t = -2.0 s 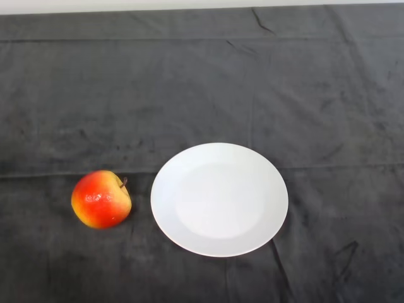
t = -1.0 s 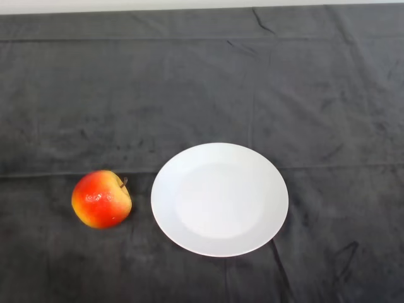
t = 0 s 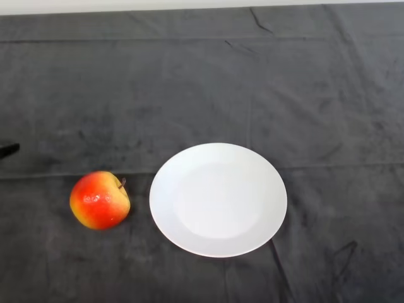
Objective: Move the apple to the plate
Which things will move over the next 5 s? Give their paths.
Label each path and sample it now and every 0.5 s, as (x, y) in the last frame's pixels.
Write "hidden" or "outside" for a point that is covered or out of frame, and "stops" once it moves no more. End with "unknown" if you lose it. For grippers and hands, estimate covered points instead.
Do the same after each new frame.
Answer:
red and yellow apple: (102, 199) (102, 199) (102, 199) (102, 199) (103, 199) (110, 203) (109, 196) (129, 174) (167, 177) (189, 202) (193, 202)
robot's left hand: outside (18, 138) (54, 163) (81, 184) (102, 197) (128, 209) (128, 202) (149, 180) (186, 186) (207, 211) (210, 212)

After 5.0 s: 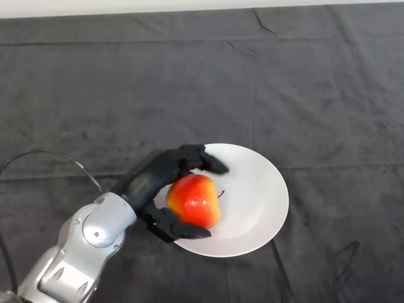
red and yellow apple: (193, 202) (189, 201) (188, 177) (191, 166) (179, 175) (192, 168) (189, 170) (183, 169) stops
robot's left hand: (210, 212) (204, 197) (165, 167) (102, 111) (13, 87) outside outside outside outside outside outside

